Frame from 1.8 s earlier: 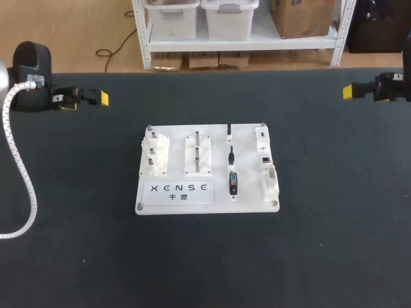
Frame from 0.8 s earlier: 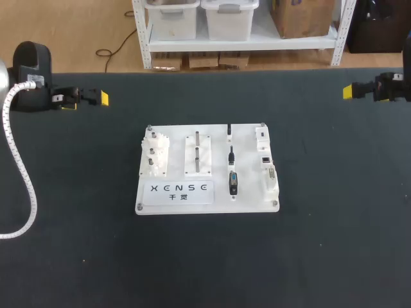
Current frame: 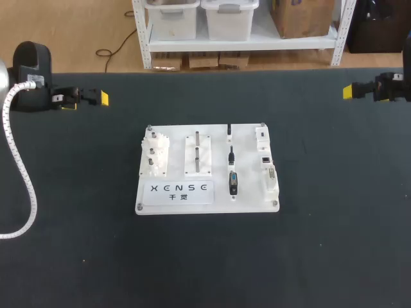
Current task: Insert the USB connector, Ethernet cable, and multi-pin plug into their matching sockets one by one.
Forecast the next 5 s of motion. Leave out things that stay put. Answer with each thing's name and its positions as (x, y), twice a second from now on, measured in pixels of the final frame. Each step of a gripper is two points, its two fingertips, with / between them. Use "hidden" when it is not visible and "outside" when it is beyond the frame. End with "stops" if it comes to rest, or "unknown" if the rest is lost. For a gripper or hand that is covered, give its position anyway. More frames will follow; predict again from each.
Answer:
robot's right gripper: (346, 95)/(374, 97) (334, 93)/(362, 94) (264, 95)/(300, 94) (230, 113)/(269, 110) (227, 115)/(266, 112) (223, 119)/(262, 118) (216, 124)/(252, 123) (223, 130)/(242, 129) (227, 132)/(243, 131) (228, 132)/(239, 131) (228, 132)/(235, 131)

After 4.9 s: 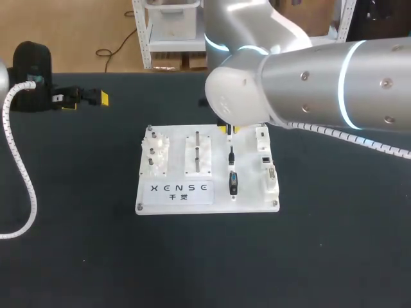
small black USB connector: (229, 130) (229, 126) (228, 123) (245, 118) (261, 126) (264, 128) (264, 129) (263, 130) (263, 130) hidden hidden
robot's right gripper: (228, 132)/(235, 131) (228, 131)/(232, 131) (228, 126)/(232, 126) (244, 119)/(247, 119) (262, 126)/(265, 126) (264, 130)/(268, 130) (263, 129)/(267, 129) (264, 133)/(268, 133) (260, 131)/(271, 131) (232, 131)/(270, 131) (218, 149)/(257, 148)

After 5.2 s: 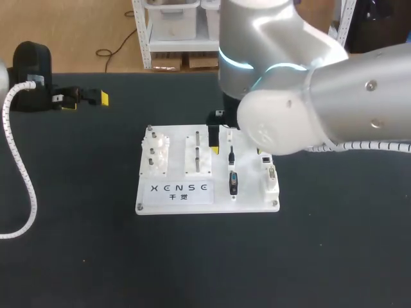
black Ethernet plug: (231, 155) (231, 155) (231, 155) (231, 155) (231, 155) (232, 156) (232, 156) (235, 153) (239, 147) (261, 150) (269, 152)
robot's right gripper: (220, 152)/(259, 152) (218, 153)/(257, 152) (217, 161)/(256, 160) (218, 156)/(256, 156) (225, 159)/(252, 160) (227, 159)/(242, 159) (230, 159)/(239, 159) (231, 159)/(237, 159) (234, 151)/(240, 151) (261, 152)/(267, 153) (267, 156)/(273, 156)

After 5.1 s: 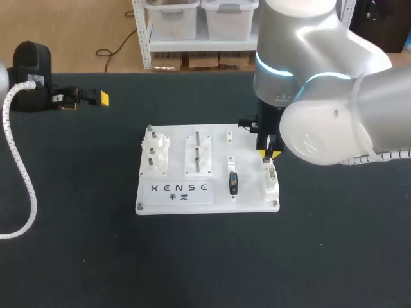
robot's right gripper: (267, 156)/(273, 156) (266, 153)/(272, 154) (265, 154)/(271, 154) (267, 157)/(273, 157) (267, 156)/(272, 157) (246, 146)/(276, 150) (222, 164)/(263, 164) (217, 179)/(257, 178) (217, 178)/(257, 179) (215, 182)/(256, 181) (224, 182)/(248, 182)

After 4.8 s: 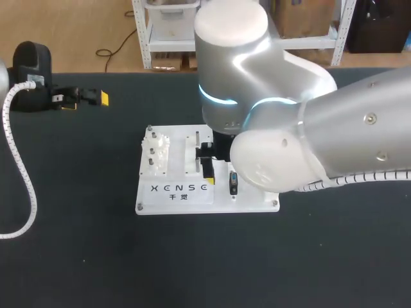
black and blue multi-pin plug: (233, 183) (234, 179) (235, 176) (249, 167) (266, 162) (273, 164) stops
robot's right gripper: (215, 183)/(255, 182) (232, 183)/(243, 183) (232, 179)/(240, 179) (247, 165)/(255, 166) (267, 162)/(274, 162) (271, 163)/(279, 163) (272, 166)/(280, 167) stops

